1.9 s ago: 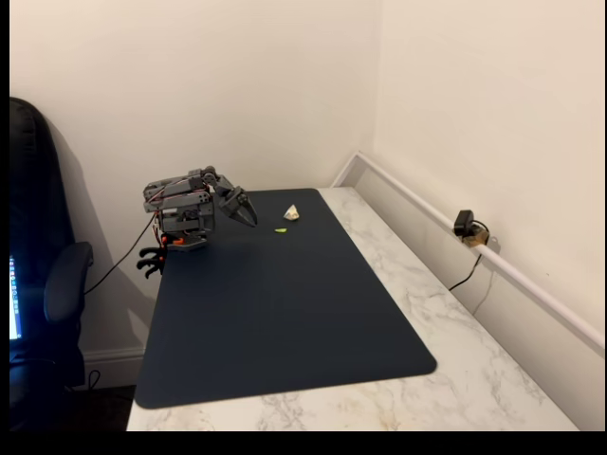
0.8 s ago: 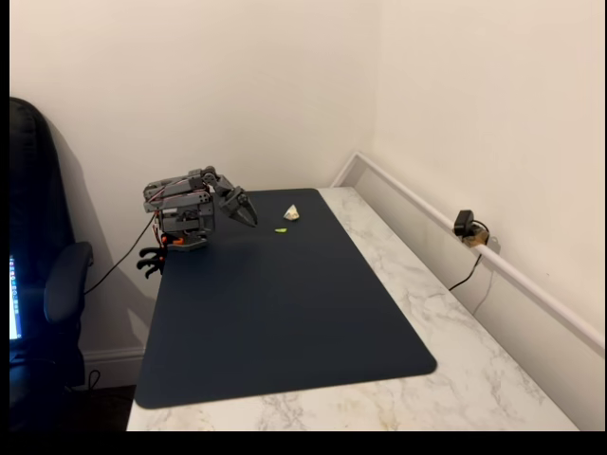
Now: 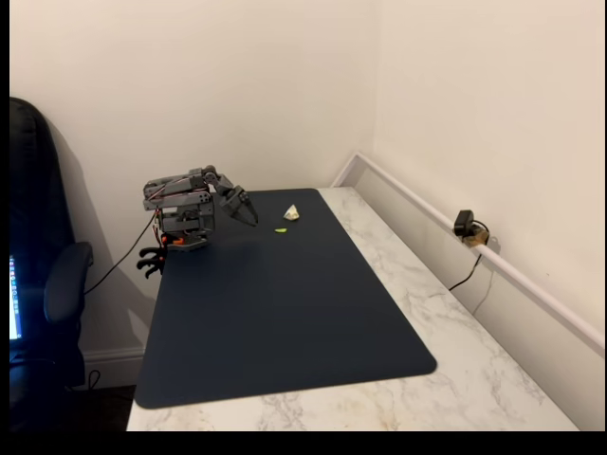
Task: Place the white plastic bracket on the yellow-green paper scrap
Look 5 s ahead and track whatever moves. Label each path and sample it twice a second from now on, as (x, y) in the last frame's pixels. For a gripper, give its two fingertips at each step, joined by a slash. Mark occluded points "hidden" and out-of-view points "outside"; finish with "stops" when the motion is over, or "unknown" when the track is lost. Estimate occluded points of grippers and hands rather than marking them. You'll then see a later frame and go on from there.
grey robot gripper: (255, 226)/(258, 223) (254, 213)/(257, 210) (257, 204)/(260, 202) (260, 204)/(267, 200) (268, 204)/(280, 196) (277, 207)/(290, 198) (279, 212)/(291, 203) (282, 216)/(292, 208) (285, 219)/(294, 210) (288, 214)/(298, 205) (287, 213)/(296, 203)

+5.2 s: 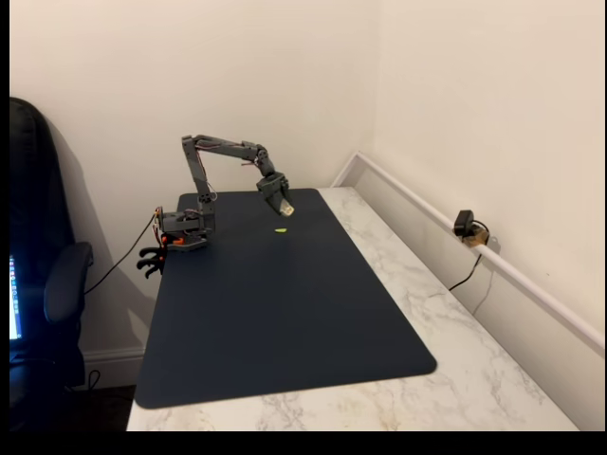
white plastic bracket: (285, 209) (275, 221) (280, 224) stops
grey robot gripper: (281, 215)/(290, 206) (270, 227)/(282, 219) (275, 229)/(286, 220) (275, 227)/(293, 211) (266, 221)/(277, 212) (257, 216)/(261, 212) (251, 222)/(254, 219) (247, 229)/(250, 226) (247, 227)/(250, 224) stops

